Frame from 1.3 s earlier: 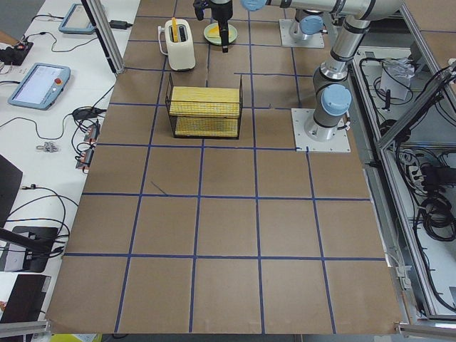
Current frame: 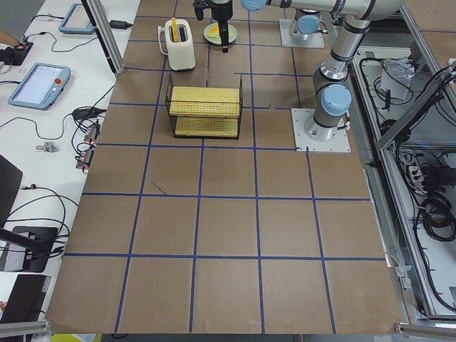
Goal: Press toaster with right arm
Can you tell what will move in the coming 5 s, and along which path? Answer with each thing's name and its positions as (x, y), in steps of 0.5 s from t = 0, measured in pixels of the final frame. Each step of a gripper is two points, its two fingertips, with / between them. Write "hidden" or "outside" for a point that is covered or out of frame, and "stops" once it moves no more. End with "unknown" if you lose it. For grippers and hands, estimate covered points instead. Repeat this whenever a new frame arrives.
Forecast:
left gripper: outside outside outside (174, 10)/(176, 10) (174, 15)/(176, 15) (173, 19)/(175, 19) (173, 22)/(176, 22) (174, 24)/(176, 24) (174, 26)/(176, 26) (173, 26)/(175, 26) outside

